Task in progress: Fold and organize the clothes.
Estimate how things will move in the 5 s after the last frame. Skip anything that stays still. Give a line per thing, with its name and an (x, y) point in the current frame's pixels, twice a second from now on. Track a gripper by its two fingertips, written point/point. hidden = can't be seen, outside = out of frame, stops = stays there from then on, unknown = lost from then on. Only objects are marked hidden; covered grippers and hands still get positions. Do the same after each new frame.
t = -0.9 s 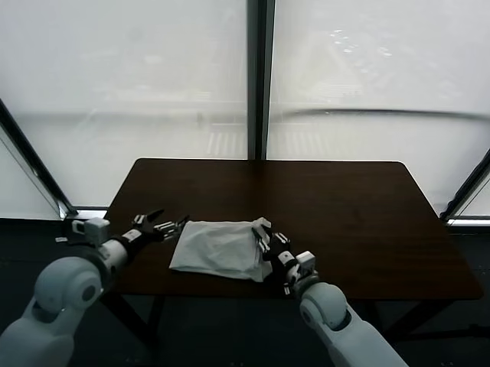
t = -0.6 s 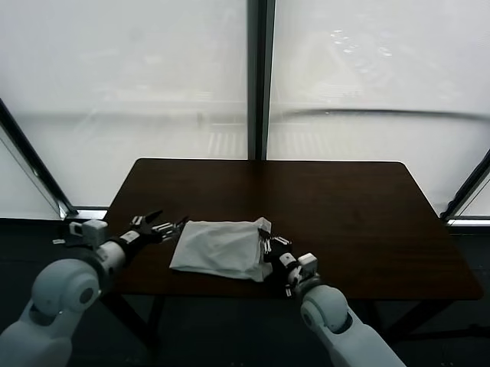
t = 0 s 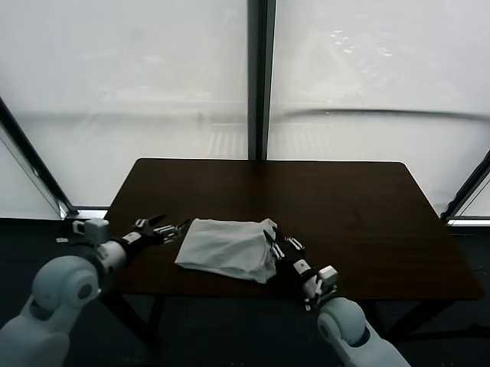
white T-shirt with red print: (228, 249) (228, 249) (228, 249) (228, 249) (229, 249) (229, 249) (170, 236) (123, 225) (153, 228) (182, 232) (201, 235)
robot's left gripper: (165, 212)/(192, 218) (161, 227)/(181, 227) (165, 243)/(181, 242) (182, 241)/(198, 240) (192, 242)/(207, 241) (203, 241)/(207, 241) (162, 230)/(164, 230) (118, 199)/(120, 199) (216, 218)/(224, 218) (197, 201)/(222, 203) (174, 200)/(200, 203)
robot's right gripper: (273, 223)/(264, 226) (323, 225)/(291, 244) (364, 261)/(327, 280) (378, 265)/(339, 281) (378, 265)/(338, 281) (380, 263)/(339, 279) (372, 249)/(333, 265) (362, 231)/(324, 248) (370, 237)/(331, 248) (321, 245)/(293, 246) (277, 231)/(253, 230)

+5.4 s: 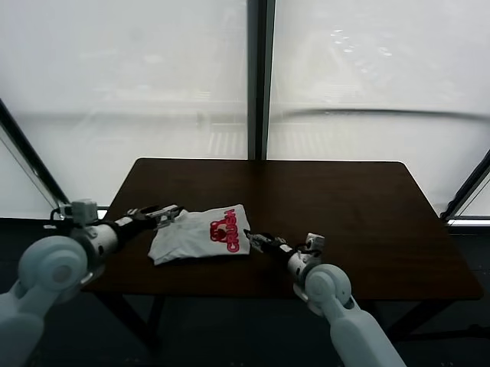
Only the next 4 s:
white T-shirt with red print: (201, 235) (208, 235) (215, 235) (241, 240) (254, 242) stops
robot's left gripper: (160, 205)/(186, 206) (152, 208)/(179, 207) (148, 208)/(174, 207) (151, 210)/(177, 208) (140, 200)/(168, 197) (119, 198)/(154, 204) (108, 257)/(145, 262) (104, 274)/(140, 279) (104, 274)/(140, 279)
robot's right gripper: (265, 229)/(244, 225) (250, 230)/(239, 227) (257, 234)/(255, 233) (287, 242)/(286, 241) (325, 224)/(308, 224) (401, 219)/(362, 224) (417, 274)/(376, 276) (400, 293)/(362, 294) (397, 297)/(359, 299)

